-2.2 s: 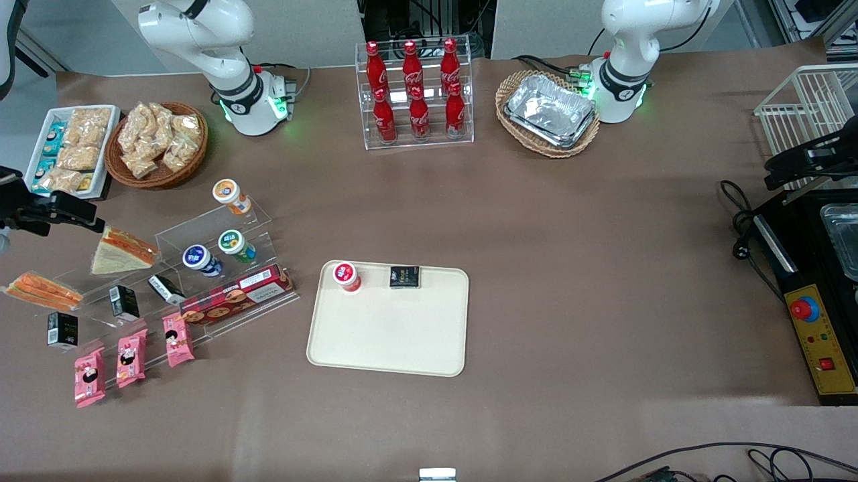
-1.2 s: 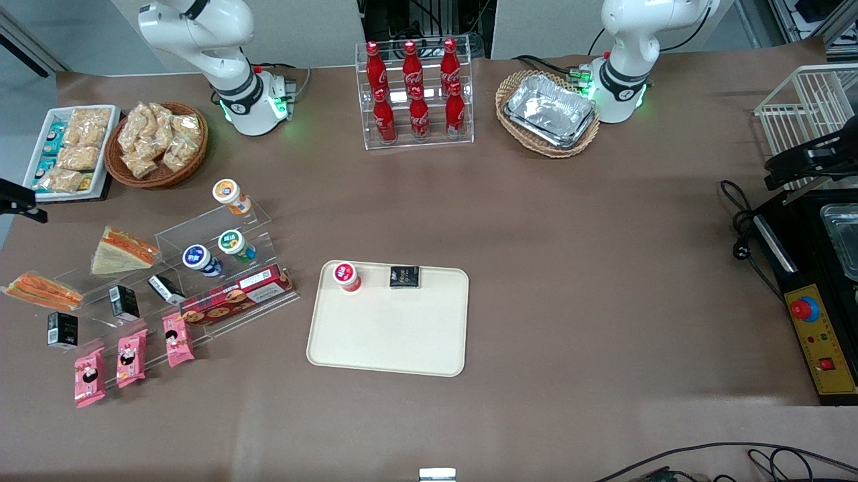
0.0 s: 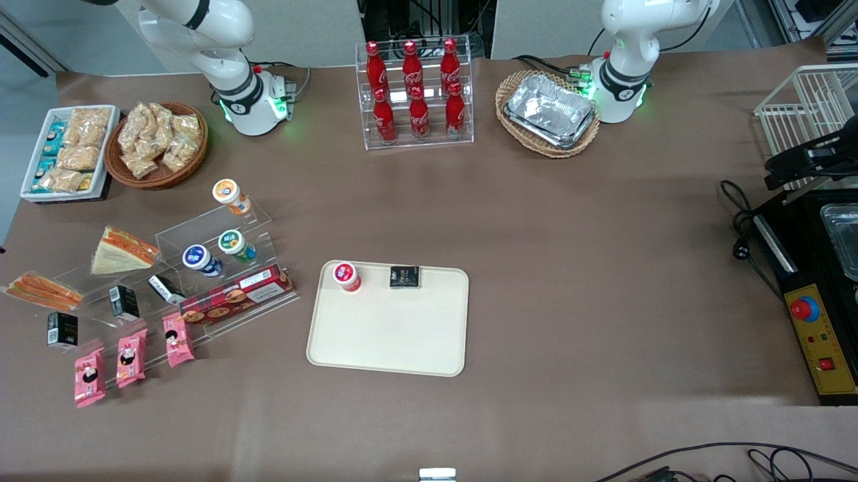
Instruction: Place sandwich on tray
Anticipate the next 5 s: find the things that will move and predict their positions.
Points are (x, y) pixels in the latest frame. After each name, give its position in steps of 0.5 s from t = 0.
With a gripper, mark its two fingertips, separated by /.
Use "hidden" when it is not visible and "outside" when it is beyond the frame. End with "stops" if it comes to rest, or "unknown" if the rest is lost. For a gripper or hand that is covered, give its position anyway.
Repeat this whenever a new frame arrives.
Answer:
wrapped sandwich with orange crust: (44, 291) (44, 291) (44, 291) (40, 295) (41, 299) (80, 299) (119, 300) (188, 308) (284, 323) (351, 335) (373, 341)
gripper: outside/(1, 250) outside/(15, 262) outside/(32, 276) (5, 314)/(37, 278) (22, 310)/(42, 288) (36, 297)/(46, 286) (89, 309)/(92, 305) (177, 321)/(180, 316) (282, 337)/(285, 332) (357, 348)/(359, 343) (375, 356)/(377, 351)

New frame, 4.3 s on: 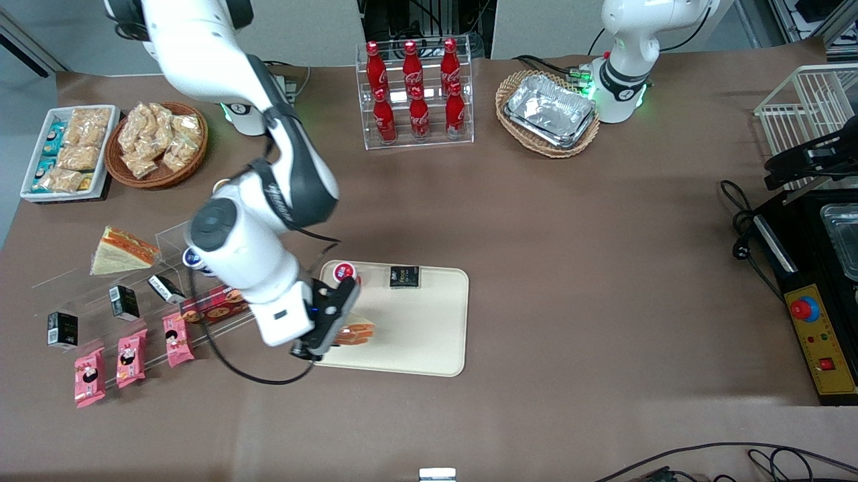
wrapped sandwich with orange crust: (343, 332) (365, 339) (381, 341) (390, 342) (394, 344) stops
gripper: (336, 345)/(339, 340) (374, 352)/(376, 347) (380, 360)/(382, 355) (408, 349)/(408, 344) (408, 355)/(411, 337) (402, 364)/(409, 330) (395, 350)/(408, 312) (317, 318)/(347, 278) (243, 275)/(287, 244) (252, 235)/(305, 221) (194, 216)/(249, 212)

